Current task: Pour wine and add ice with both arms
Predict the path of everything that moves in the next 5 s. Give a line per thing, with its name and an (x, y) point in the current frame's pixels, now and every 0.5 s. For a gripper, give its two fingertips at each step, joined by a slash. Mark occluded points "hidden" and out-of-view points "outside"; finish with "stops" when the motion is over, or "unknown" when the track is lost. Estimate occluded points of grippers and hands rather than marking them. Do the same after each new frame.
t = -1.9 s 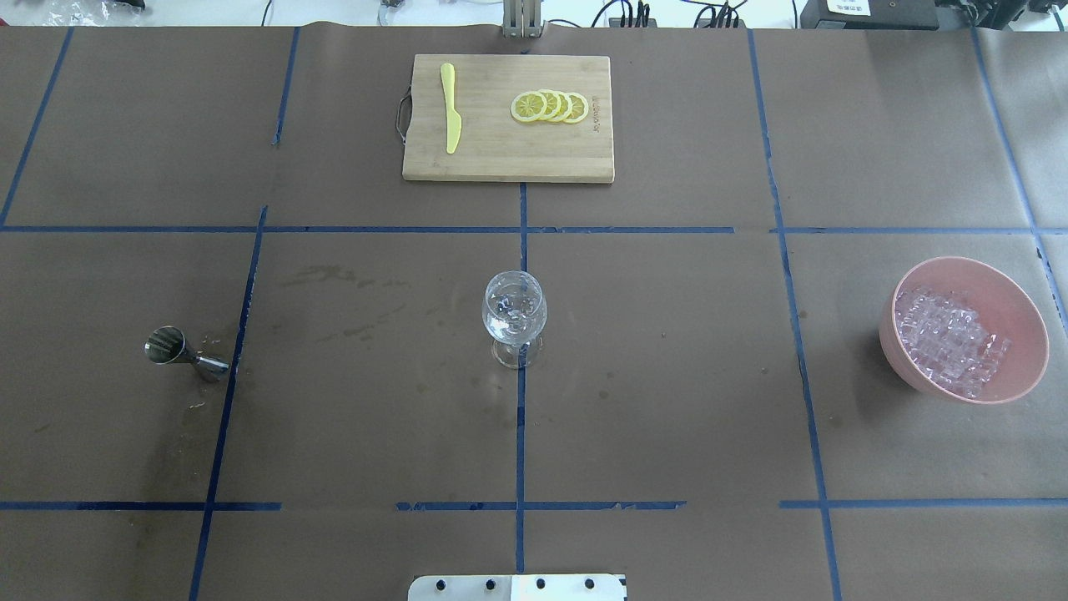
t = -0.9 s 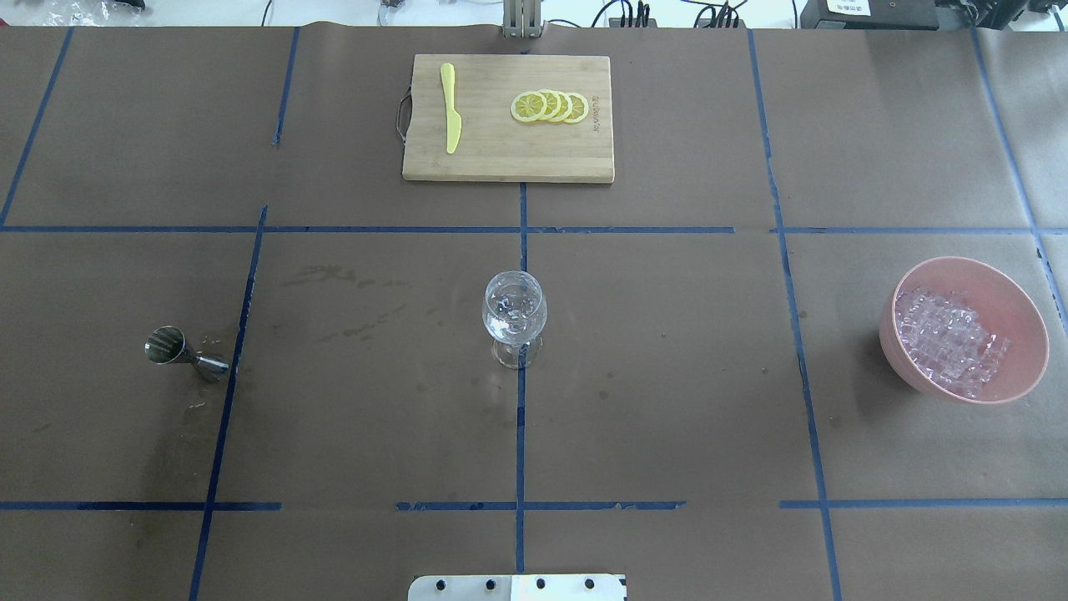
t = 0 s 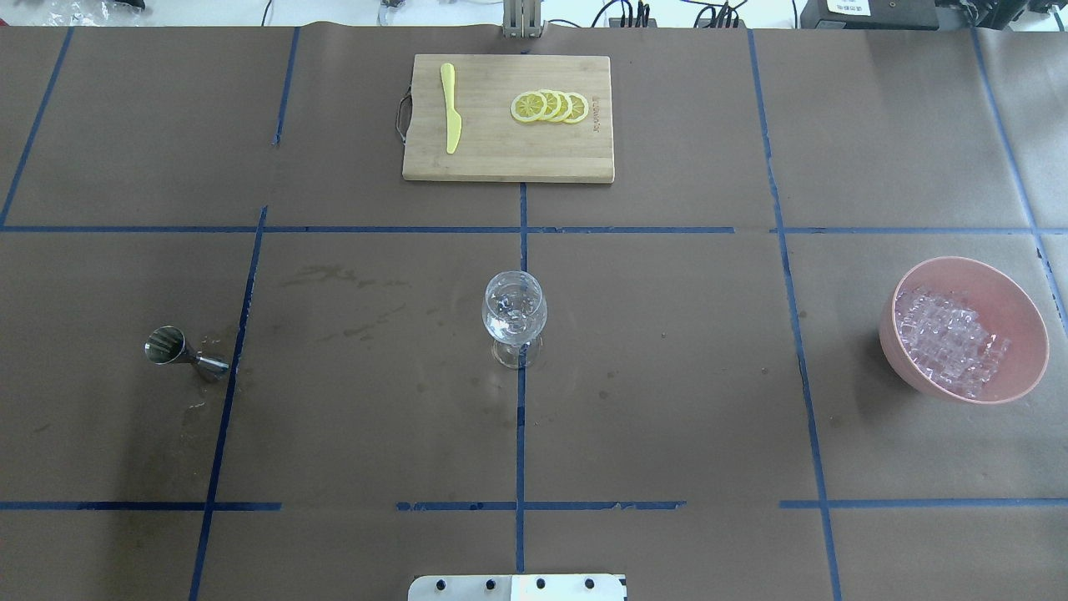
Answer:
robot's left gripper: outside outside outside (41, 216)/(102, 246) (89, 266)/(156, 291) (123, 316)/(191, 338) (148, 338)/(212, 357) (161, 348)/(223, 364) (168, 352)/(225, 366) (177, 350)/(218, 360) (186, 350)/(213, 356)

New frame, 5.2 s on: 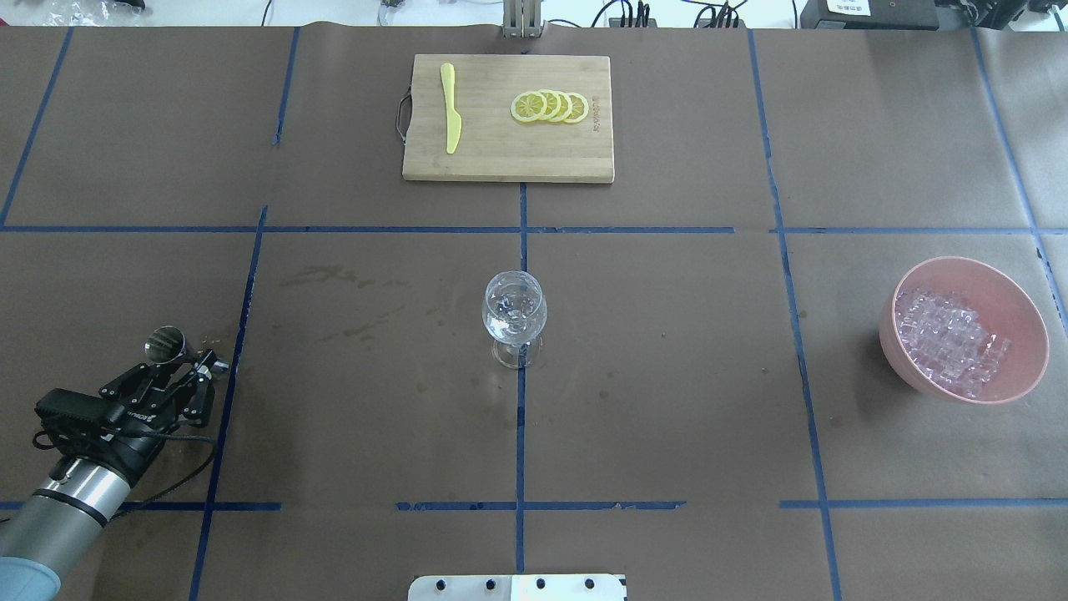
steel jigger: (184, 351) (183, 350) (183, 346) (194, 338) (236, 320) (316, 296) (412, 273) (449, 266) (454, 259) stops
robot's left gripper: (186, 350)/(212, 355) (186, 349)/(208, 354) (190, 347)/(204, 350) (196, 338)/(210, 342) (240, 317)/(255, 323) (328, 292)/(342, 299) (412, 273)/(427, 281) (440, 267)/(455, 276) (442, 248)/(455, 259) (441, 240)/(451, 252) (447, 238)/(454, 250)

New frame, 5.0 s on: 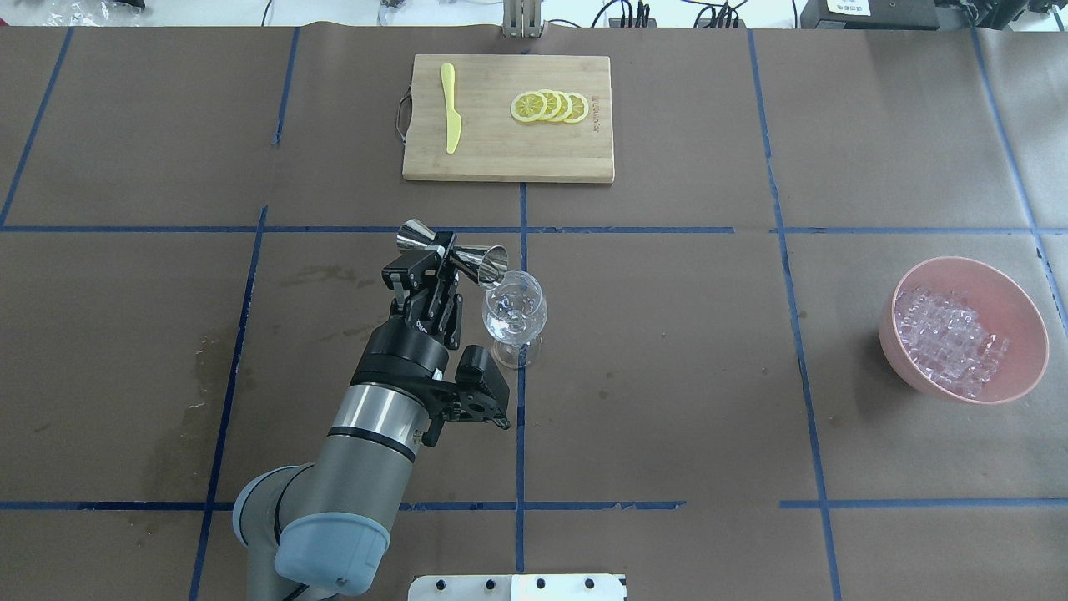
steel jigger: (457, 255) (456, 255) (451, 259) (449, 253) (426, 250) (375, 255) (260, 294) (160, 328) (115, 334) (124, 339) (137, 337)
robot's left gripper: (448, 238)/(454, 250) (451, 238)/(453, 249) (448, 242)/(448, 253) (451, 243)/(451, 253) (427, 224)/(432, 236) (371, 230)/(379, 242) (262, 264)/(274, 276) (167, 305)/(182, 318) (135, 321)/(149, 333) (141, 334)/(154, 343) (153, 339)/(165, 344)

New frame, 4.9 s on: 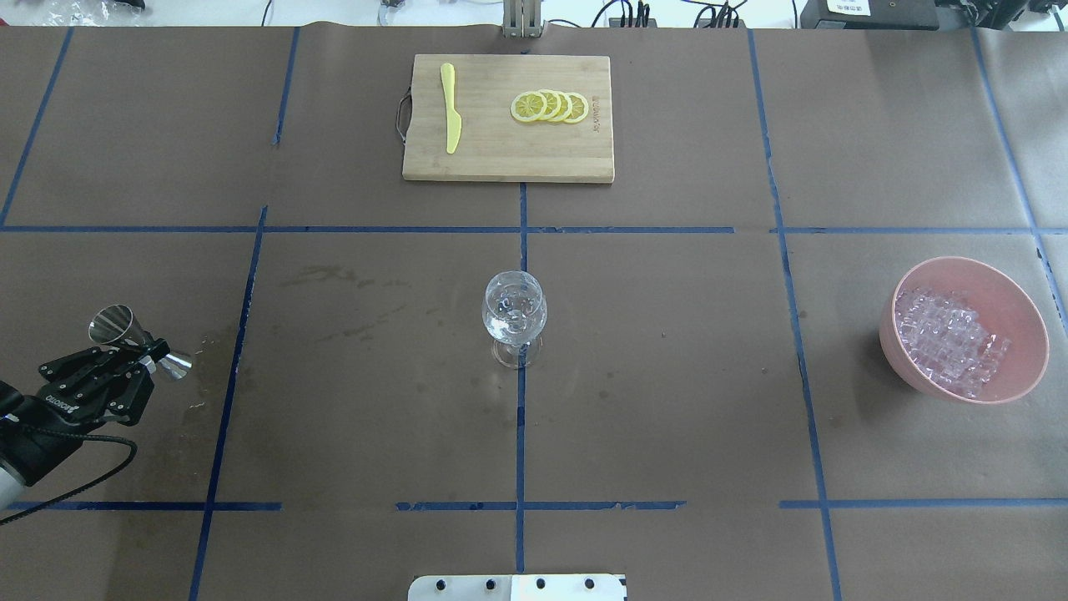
steel jigger: (135, 339) (144, 333) (157, 331) (167, 331) (176, 332) (184, 331) (185, 334) stops
robot's left gripper: (152, 339)/(165, 345) (158, 331)/(170, 335) (166, 330)/(179, 333) (178, 333)/(192, 336) (187, 333)/(200, 336) (194, 331)/(207, 335) (195, 333)/(208, 337) (193, 335)/(208, 339) (184, 333)/(214, 342) (153, 325)/(213, 338) (135, 302)/(199, 314)

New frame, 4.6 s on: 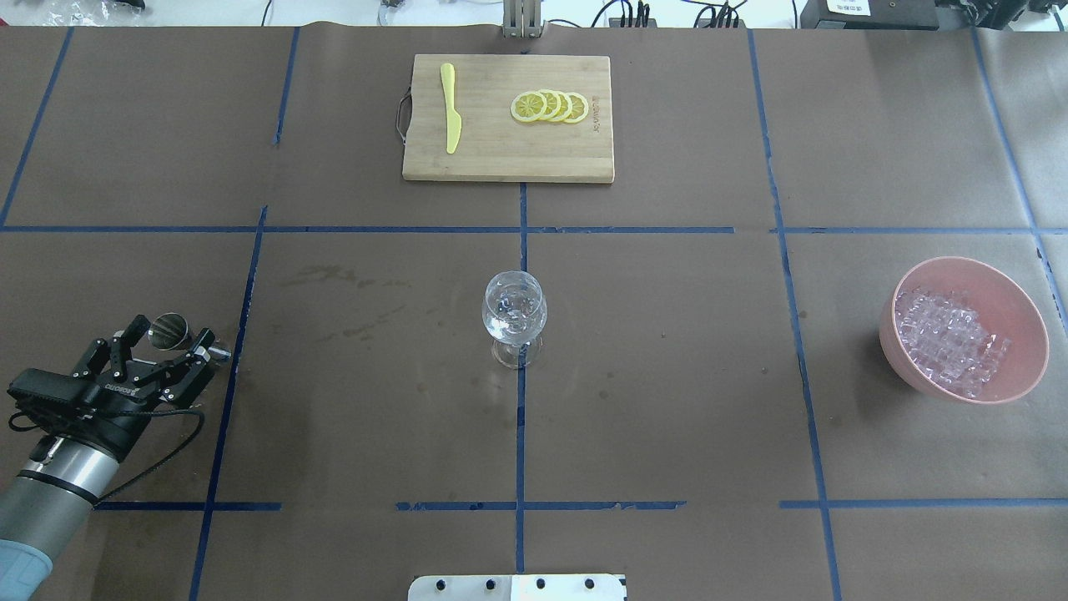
robot's left gripper: (148, 321)/(209, 334) (133, 298)/(198, 311) (109, 228)/(175, 251) (19, 128)/(91, 165) outside outside outside outside outside outside outside
robot's right gripper: outside outside outside outside outside outside outside outside (996, 280)/(1054, 277) (945, 297)/(1005, 299) (941, 309)/(996, 310)

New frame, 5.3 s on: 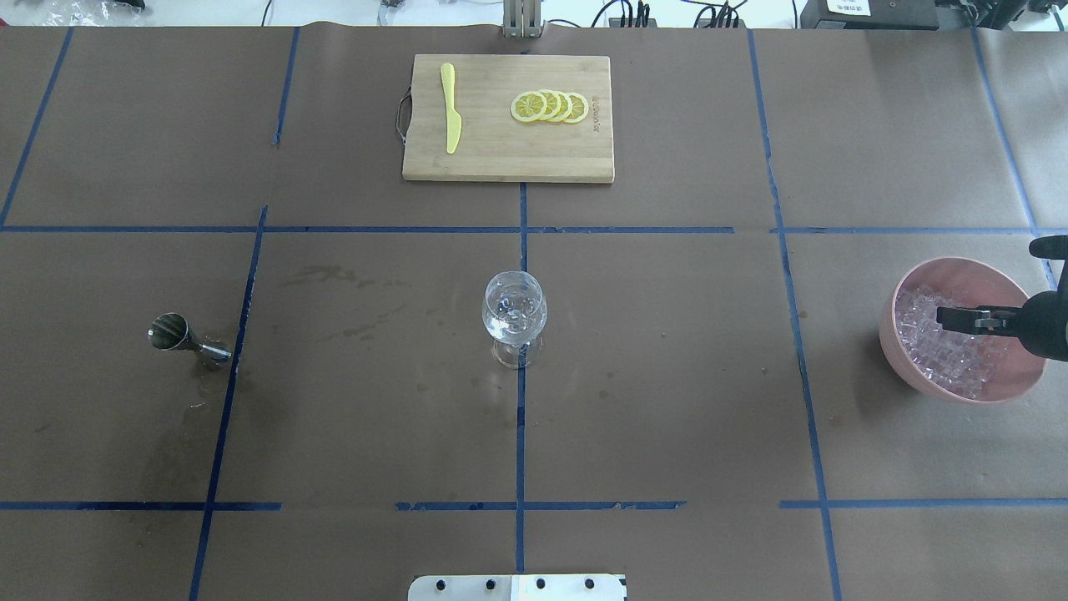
clear ice cube: (955, 324) (955, 324) (948, 311) (895, 285) (827, 266) (712, 280) (589, 292) (519, 292) hidden hidden (514, 311)
robot's right gripper: (937, 315)/(988, 315) (947, 318)/(965, 317) (941, 305)/(956, 304) (897, 277)/(912, 275) (820, 258)/(835, 256) (696, 263)/(714, 262) (578, 293)/(597, 291) (501, 276)/(521, 275) (498, 285)/(517, 283) (495, 290)/(523, 287) (471, 289)/(551, 283)

